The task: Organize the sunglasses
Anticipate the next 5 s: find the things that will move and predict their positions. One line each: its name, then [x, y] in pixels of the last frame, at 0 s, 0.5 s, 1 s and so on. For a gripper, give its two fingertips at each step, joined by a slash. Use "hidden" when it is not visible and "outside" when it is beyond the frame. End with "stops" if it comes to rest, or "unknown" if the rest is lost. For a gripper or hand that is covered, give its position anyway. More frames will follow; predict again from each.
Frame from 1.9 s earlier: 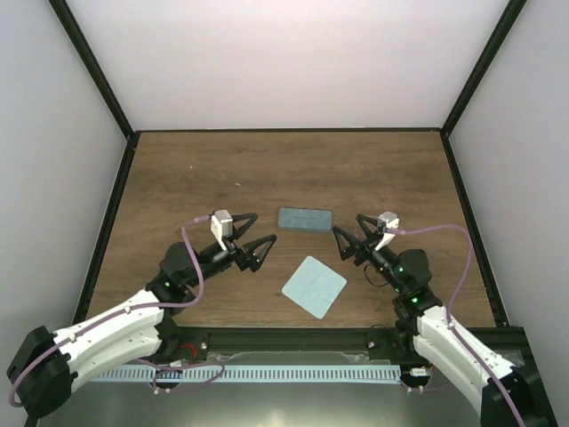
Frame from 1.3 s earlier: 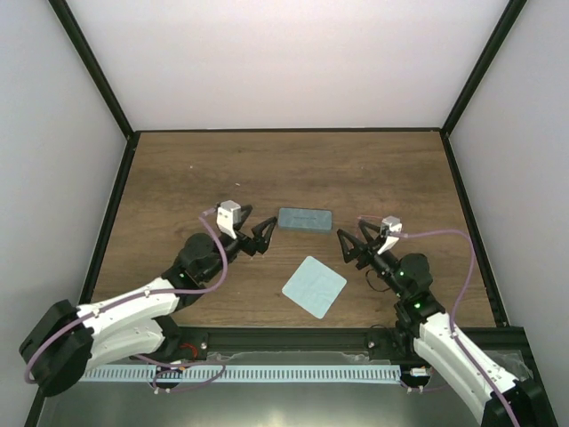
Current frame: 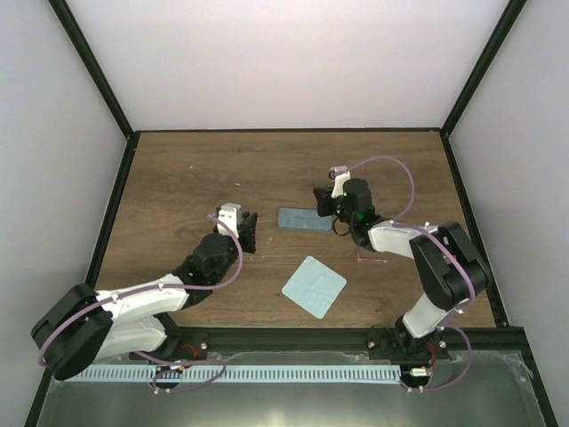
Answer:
grey-blue glasses case with green lining: [305, 220] [305, 220] [305, 220] [305, 220] [299, 221] [286, 224] [272, 228] [265, 229] [264, 229] [266, 227] [270, 224]
robot's left gripper: [250, 213]/[256, 214] [252, 215]/[270, 220] [259, 216]/[277, 222] [251, 209]/[279, 218] [251, 209]/[280, 219] [248, 210]/[277, 218] [207, 207]/[235, 205] [204, 216]/[230, 209] [207, 216]/[233, 209] stops
robot's right gripper: [314, 190]/[316, 190] [312, 212]/[317, 212] [301, 219]/[305, 218] [323, 214]/[329, 214] [316, 219]/[329, 219] [285, 240]/[297, 237] [272, 244]/[294, 231] [263, 232]/[286, 215] [261, 233]/[282, 216] [260, 245]/[280, 225] [268, 239]/[285, 227]

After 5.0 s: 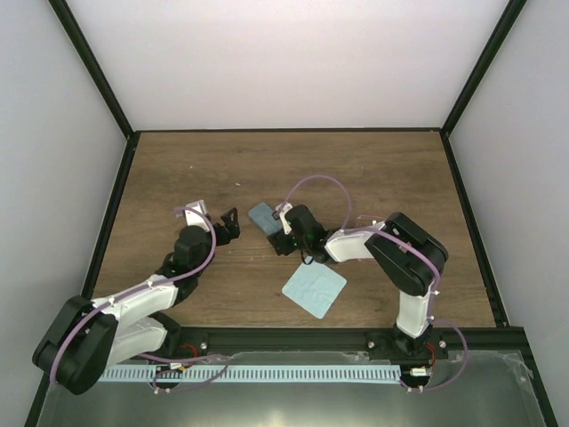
grey-blue glasses case with green lining: [270, 224] [291, 218] [293, 217] [293, 217] [290, 219] [288, 221] [288, 222] [288, 222] [289, 221] [292, 221] [295, 224]
robot's left gripper: [210, 215]/[236, 209] [215, 215]/[241, 209] [235, 214]/[260, 210] [242, 213]/[267, 210] [250, 209]/[275, 208] [275, 206]/[303, 212] [276, 211]/[303, 220] [275, 213]/[301, 222] [277, 214]/[298, 221] [281, 218]/[301, 225] [286, 218]/[303, 222]
robot's right gripper: [270, 238]/[287, 226] [284, 225]/[309, 223] [313, 217]/[333, 218] [318, 230]/[320, 230] [301, 233]/[303, 233] [316, 223]/[319, 222] [329, 224]/[337, 223] [329, 228]/[337, 227] [329, 230]/[337, 229] [324, 232]/[332, 230] [310, 231]/[325, 229]

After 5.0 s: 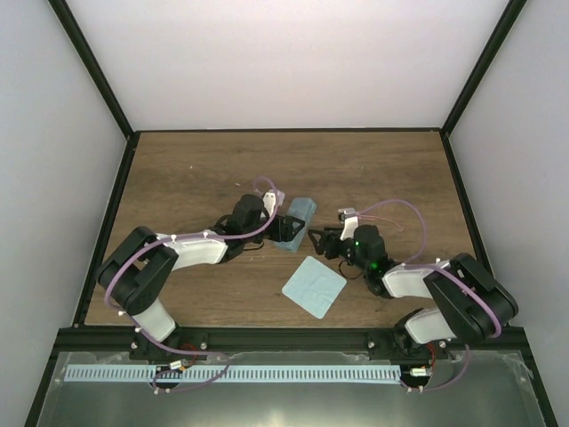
robot's left gripper: [287, 219]/[304, 222] [288, 219]/[304, 223] [285, 222]/[301, 224] [278, 221]/[294, 223] [282, 220]/[298, 222] [285, 221]/[299, 223] [278, 224]/[293, 225] [278, 224]/[292, 226] [282, 221]/[296, 223] [282, 220]/[296, 219] [282, 219]/[295, 216]
robot's right gripper: [309, 231]/[325, 228] [306, 226]/[321, 223] [303, 229]/[318, 226] [299, 227]/[313, 224] [301, 225]/[315, 222] [303, 221]/[315, 221] [298, 221]/[310, 222] [294, 224]/[306, 226] [295, 226]/[307, 228] stops

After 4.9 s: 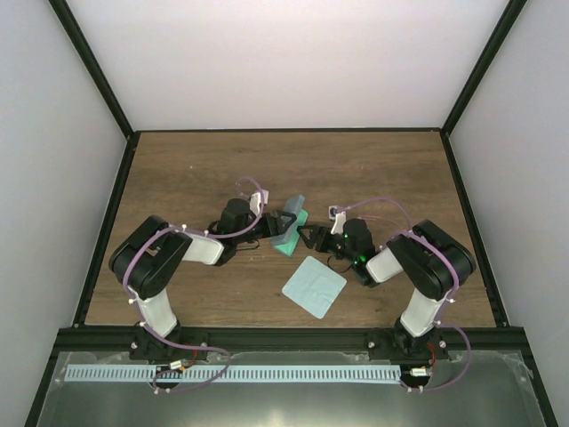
grey-blue glasses case with green lining: [289, 227] [290, 227] [290, 227] [290, 227] [290, 227] [276, 218] [272, 213] stops
robot's left gripper: [282, 219]/[295, 216] [280, 221]/[294, 217] [272, 217]/[290, 213] [263, 210]/[282, 207] [255, 207]/[275, 204] [246, 205]/[267, 202] [237, 204]/[258, 200] [234, 204]/[254, 200] [239, 209]/[262, 206] [295, 239]/[313, 248] [316, 254]/[333, 268]
robot's right gripper: [298, 228]/[311, 230] [298, 228]/[311, 229] [298, 229]/[311, 230] [303, 236]/[312, 237] [302, 243]/[303, 243] [281, 240]/[282, 240] [271, 234]/[272, 234] [268, 234]/[269, 234] [297, 227]/[301, 226] [343, 225]/[355, 225] [349, 230]/[362, 231]

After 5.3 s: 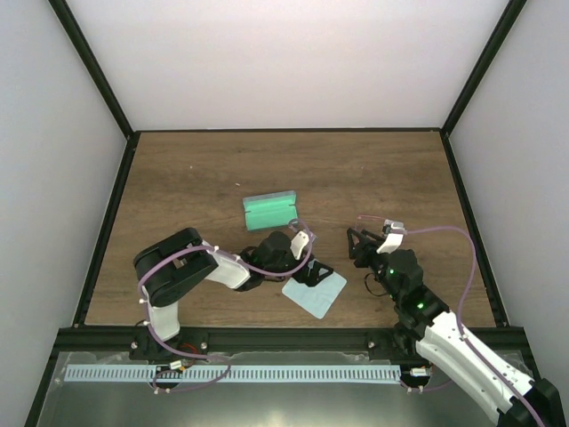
light blue cleaning cloth: [314, 286] [312, 280] [305, 267] [298, 261] [298, 261] [297, 261] [295, 263] stops
robot's left gripper: [315, 257]/[333, 270] [312, 252]/[332, 264] [288, 240]/[313, 245] [276, 242]/[302, 244] [271, 239]/[298, 243] [254, 236]/[284, 239] [251, 239]/[279, 241] [257, 236]/[282, 244] [266, 237]/[286, 251] [281, 232]/[294, 242] [268, 204]/[298, 214]
robot's right gripper: [349, 230]/[362, 231] [349, 230]/[362, 231] [345, 233]/[361, 234] [335, 238]/[351, 237] [319, 246]/[330, 244] [307, 252]/[314, 250] [306, 268]/[313, 265] [306, 271]/[318, 267] [311, 240]/[331, 235] [313, 231]/[332, 225] [298, 222]/[317, 214]

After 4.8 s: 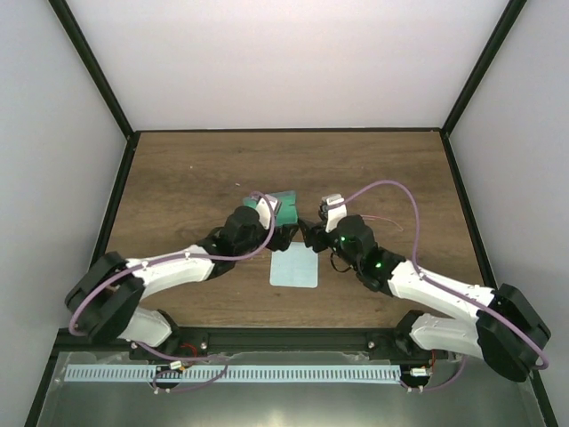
robot's left gripper: [276, 215]/[298, 226] [275, 211]/[301, 222] [256, 227]/[276, 234] [269, 238]/[276, 242] [272, 238]/[275, 239] [268, 239]/[277, 244] [272, 241]/[279, 246] [276, 240]/[282, 244] [277, 241]/[280, 243] stops
robot's right gripper: [299, 219]/[319, 212] [295, 229]/[313, 221] [316, 223]/[335, 218] [310, 208]/[329, 204] [312, 204]/[332, 200] [312, 205]/[332, 200] [312, 204]/[332, 199] [312, 204]/[332, 199] [312, 204]/[332, 199] [311, 205]/[332, 200] [309, 210]/[329, 205]

